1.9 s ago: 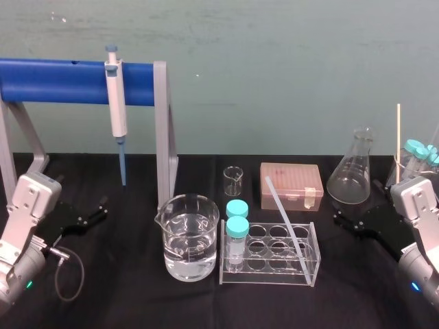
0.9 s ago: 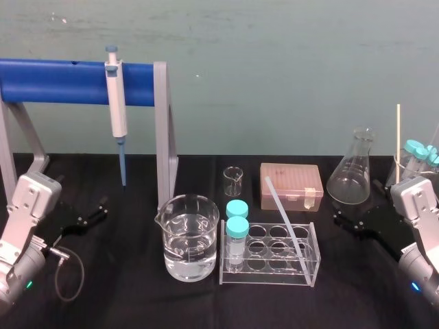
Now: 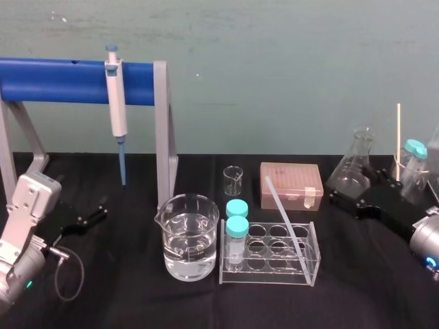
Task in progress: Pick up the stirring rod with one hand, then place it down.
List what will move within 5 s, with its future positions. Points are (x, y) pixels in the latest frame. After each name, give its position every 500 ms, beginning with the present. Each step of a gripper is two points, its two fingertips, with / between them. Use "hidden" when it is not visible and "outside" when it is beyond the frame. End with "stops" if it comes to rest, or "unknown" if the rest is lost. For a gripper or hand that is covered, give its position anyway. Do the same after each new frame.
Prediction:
translucent white stirring rod: (288, 230) (288, 230) (288, 230) (288, 230) (288, 230) (290, 230) (290, 224) (293, 214) (304, 183) (320, 118) (317, 119)
robot's right gripper: (324, 188)/(358, 172) (276, 209)/(303, 185) (258, 218)/(283, 193) (255, 218)/(281, 194) (260, 213)/(276, 197) (268, 208)/(272, 203) (270, 205)/(272, 202) (274, 193)/(277, 191) (287, 166)/(290, 164) (309, 91)/(311, 89) (304, 92)/(307, 90)

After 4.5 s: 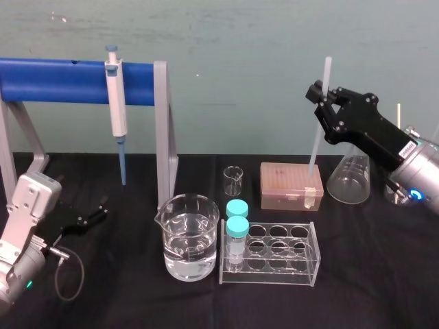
translucent white stirring rod: (320, 118) (317, 119) (314, 122) (313, 125) (312, 127) (312, 127) (311, 127) (312, 129) (310, 159) (307, 175) (304, 191)
robot's right gripper: (309, 91)/(311, 89) (304, 92)/(307, 90) (301, 97)/(303, 94) (300, 99)/(303, 97) (299, 101)/(302, 98) (299, 100)/(301, 98) (299, 101)/(301, 99) (299, 103)/(302, 101) (296, 136)/(298, 134) (294, 166)/(296, 164) (289, 173)/(291, 171)

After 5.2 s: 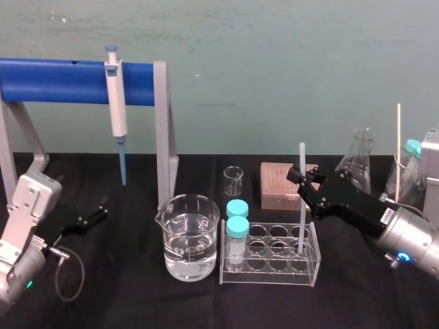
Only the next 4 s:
translucent white stirring rod: (303, 197) (299, 210) (297, 219) (296, 223) (292, 226) (290, 228) (289, 229) stops
robot's right gripper: (288, 175)/(290, 172) (285, 188)/(287, 186) (282, 198)/(284, 196) (280, 202)/(282, 200) (276, 203)/(283, 195) (270, 208)/(287, 189) (317, 167)/(353, 156) (332, 190)/(369, 183) (332, 188)/(370, 181)

